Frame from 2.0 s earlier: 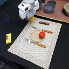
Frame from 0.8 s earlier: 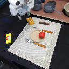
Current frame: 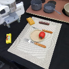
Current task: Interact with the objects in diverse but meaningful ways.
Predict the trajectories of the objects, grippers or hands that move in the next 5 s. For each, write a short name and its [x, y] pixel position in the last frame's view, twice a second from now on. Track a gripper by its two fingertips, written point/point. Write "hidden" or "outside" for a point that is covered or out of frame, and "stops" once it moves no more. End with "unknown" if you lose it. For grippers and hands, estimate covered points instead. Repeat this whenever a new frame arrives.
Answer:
yellow butter box: [9, 38] [9, 38] [9, 38] [9, 38] [9, 38] [9, 38] [9, 38] [9, 38] [9, 38] [10, 38] [14, 35]
gripper: [10, 25]/[18, 21] [1, 30]/[11, 25] outside/[11, 28] [2, 32]/[12, 30] [3, 35]/[14, 32] [4, 37]/[14, 34] [4, 39]/[14, 36] [4, 39]/[14, 37] [7, 39]/[11, 38] [8, 39]/[12, 37] [11, 35]/[16, 33]

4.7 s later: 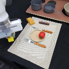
yellow butter box: [11, 37] [17, 34] [22, 32] [25, 32] [28, 36] [31, 41] [34, 47] [34, 51] [34, 51] stops
gripper: [8, 37]/[13, 36] [13, 34]/[18, 32] [19, 32]/[24, 30] [23, 32]/[28, 30] [25, 35]/[30, 33] [29, 40]/[33, 38] [32, 47]/[37, 45] [32, 52]/[36, 50] [31, 53]/[36, 50] [29, 53]/[41, 48] [33, 43]/[46, 37]

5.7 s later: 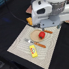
gripper: [44, 28]/[58, 26] [44, 28]/[57, 29] [42, 30]/[53, 32] [41, 29]/[52, 31] [39, 31]/[50, 32] [38, 32]/[48, 34] [39, 32]/[49, 34] [43, 31]/[47, 33] [45, 33]/[46, 33] [45, 33]/[45, 33] [45, 29]/[52, 31]

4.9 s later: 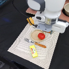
gripper: [46, 31]/[50, 32] [44, 26]/[55, 28] [44, 30]/[53, 24] [45, 34]/[48, 26] [42, 38]/[46, 30] [40, 39]/[46, 32] [39, 39]/[45, 32] [39, 39]/[45, 32] [39, 39]/[44, 33] [38, 40]/[44, 33] [38, 40]/[44, 33]

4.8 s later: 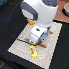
gripper: [38, 40]/[44, 33] [38, 40]/[44, 33] [38, 40]/[44, 33] [40, 38]/[43, 34] [42, 37]/[45, 33] [43, 30]/[47, 26] [39, 27]/[43, 23] [35, 26]/[40, 22] [31, 28]/[36, 24] [23, 37]/[29, 33] [15, 45]/[20, 42]

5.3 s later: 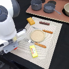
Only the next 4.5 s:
red toy tomato: [15, 46] [16, 46] [17, 46] [19, 45] [19, 45] [19, 45] [19, 45] [19, 45] [20, 45] [20, 44]
gripper: [11, 47]/[17, 44] [10, 46]/[19, 41] [10, 40]/[21, 34] [18, 28]/[28, 21] [28, 20]/[35, 14] [34, 14]/[39, 8] [33, 14]/[40, 10] [31, 16]/[39, 13] [29, 18]/[36, 15] [27, 20]/[33, 17]

